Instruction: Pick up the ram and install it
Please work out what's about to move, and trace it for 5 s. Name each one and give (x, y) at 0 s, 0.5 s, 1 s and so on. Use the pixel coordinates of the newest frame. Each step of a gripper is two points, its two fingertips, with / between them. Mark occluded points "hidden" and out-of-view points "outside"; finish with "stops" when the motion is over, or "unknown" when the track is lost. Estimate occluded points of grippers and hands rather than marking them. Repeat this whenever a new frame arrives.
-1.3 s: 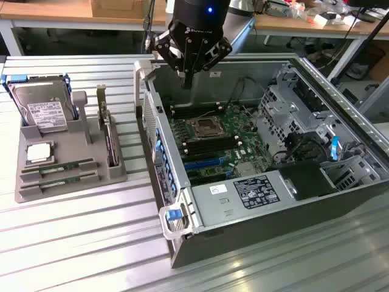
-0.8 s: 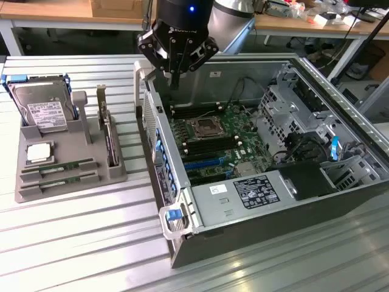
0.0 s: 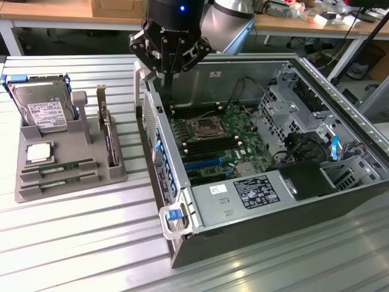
gripper: (168, 87)/(168, 87) (163, 88)/(163, 88) (157, 88)/(157, 88) (149, 88)/(149, 88) (143, 89)/(143, 89) (137, 89)/(137, 89) (131, 89)/(131, 89) (127, 90)/(127, 90) (122, 90)/(122, 90) (119, 90)/(119, 90) (115, 90)/(115, 90)

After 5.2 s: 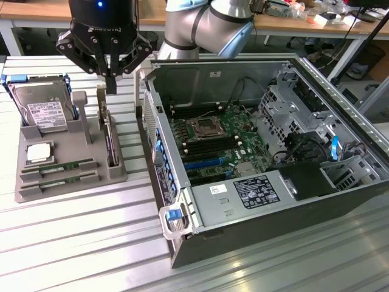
gripper: (113, 90)/(113, 90) (107, 91)/(107, 91) (103, 91)/(102, 91) (95, 91)/(95, 91) (90, 92)/(90, 92) (83, 92)/(83, 92) (78, 92)/(78, 92) (73, 93)/(73, 93) (67, 93)/(67, 93) (64, 93)/(64, 93) (57, 94)/(57, 94)

